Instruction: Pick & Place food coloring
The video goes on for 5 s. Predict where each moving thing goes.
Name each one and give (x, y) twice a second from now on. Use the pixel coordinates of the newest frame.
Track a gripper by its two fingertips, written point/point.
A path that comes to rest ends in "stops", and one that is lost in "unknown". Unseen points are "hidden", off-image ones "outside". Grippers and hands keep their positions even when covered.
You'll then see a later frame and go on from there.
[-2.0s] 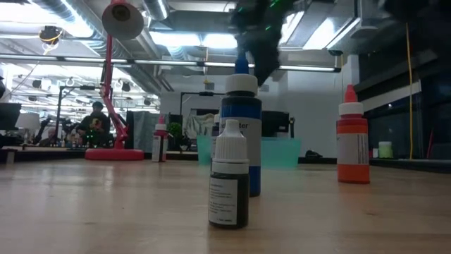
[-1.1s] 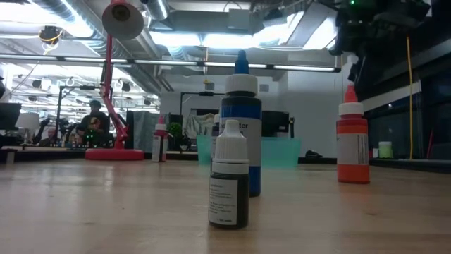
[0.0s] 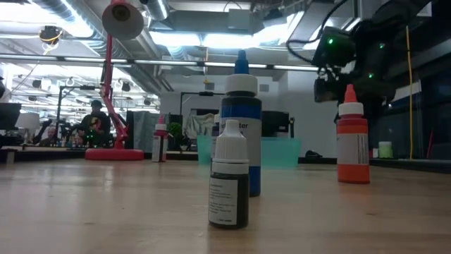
robot's left gripper: outside outside outside outside outside outside outside outside outside outside (173, 1)/outside
robot's right gripper: (347, 147)/(342, 152) (345, 161)/(341, 164) (347, 160)/(344, 162) (344, 159)/(341, 161) (342, 159)/(340, 160) (342, 156)/(341, 157) (301, 87)/(300, 89) (300, 74)/(300, 76) (256, 87)/(256, 87) (236, 119)/(237, 120) (226, 135)/(227, 135)

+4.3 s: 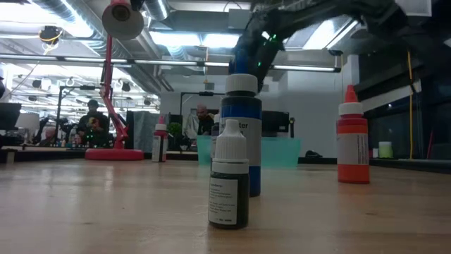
robot's left gripper: outside (173, 1)/outside (173, 1)/outside (173, 1)/outside (173, 1)/outside (173, 1)/outside (173, 1)/outside (171, 7)/(171, 1) (171, 15)/(170, 9) (175, 22)/(172, 16) (177, 28)/(175, 22)
robot's right gripper: (238, 103)/(239, 104) (228, 131)/(229, 132) (228, 138)/(229, 138) (229, 149)/(230, 149) (227, 149)/(229, 149) (226, 148)/(228, 149) (229, 132)/(231, 133) (245, 85)/(246, 89) (285, 23)/(284, 28) outside/(365, 10) outside

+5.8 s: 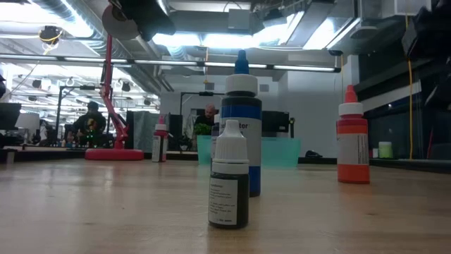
small dark dropper bottle: hidden hidden hidden hidden hidden (424, 100) (369, 73) (291, 76) hidden hidden hidden
robot's left gripper: (175, 33)/(173, 27) (173, 34)/(171, 29) (172, 35)/(170, 29) (172, 35)/(170, 30) (172, 35)/(170, 30) (172, 35)/(170, 30) (173, 35)/(171, 29) (180, 38)/(180, 34) (181, 42)/(182, 38) stops
robot's right gripper: outside outside outside outside outside outside (364, 47)/(363, 53) (286, 76)/(286, 79) (238, 93)/(238, 95) (232, 129)/(232, 130) (232, 149)/(232, 149)

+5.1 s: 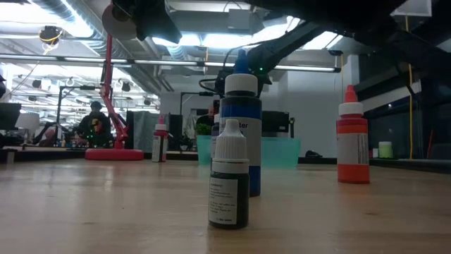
robot's left gripper: (180, 43)/(181, 39) (180, 43)/(181, 39) (180, 43)/(181, 39) (180, 42)/(181, 39) (181, 40)/(182, 36) (182, 35)/(181, 32) (179, 38)/(178, 34) (179, 38)/(178, 34) (178, 38)/(178, 34) (173, 38)/(171, 34) (173, 37)/(170, 33)
robot's right gripper: (230, 148)/(230, 148) (229, 152)/(229, 152) (229, 152)/(230, 153) (240, 128)/(240, 129) (276, 59)/(274, 62) outside outside outside outside outside/(388, 112) outside/(445, 124)

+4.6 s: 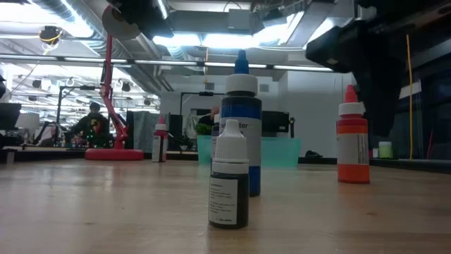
small dark dropper bottle: hidden hidden hidden hidden (450, 179) (426, 114) (390, 16) hidden (260, 55) (256, 87) hidden
robot's left gripper: (173, 37)/(170, 33) (173, 37)/(170, 33) (173, 36)/(170, 32) (173, 36)/(170, 32) (173, 36)/(170, 32) (173, 36)/(170, 32) (173, 37)/(170, 33) (173, 37)/(170, 33) (169, 40)/(167, 36) (170, 46)/(169, 42) (169, 47)/(169, 43)
robot's right gripper: outside/(388, 124) outside/(449, 123) outside outside/(433, 169) outside outside outside outside/(278, 2) (261, 51)/(260, 52) (251, 95)/(251, 96) (241, 124)/(241, 125)

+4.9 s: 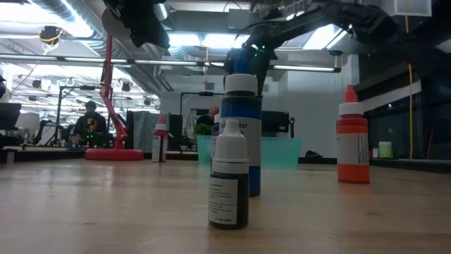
robot's left gripper: (169, 47)/(169, 43) (169, 47)/(169, 43) (167, 49)/(167, 45) (167, 49)/(167, 45) (167, 49)/(167, 45) (167, 49)/(167, 45) (167, 49)/(167, 45) (167, 49)/(167, 45) (167, 48)/(167, 44) (165, 40)/(163, 35) outside
robot's right gripper: (242, 121)/(242, 122) (235, 135)/(235, 135) (236, 149)/(236, 149) (234, 150)/(234, 150) (235, 150)/(235, 150) (233, 149)/(233, 149) (234, 149)/(234, 149) (235, 140)/(236, 140) (242, 101)/(243, 103) (249, 7)/(249, 13) outside

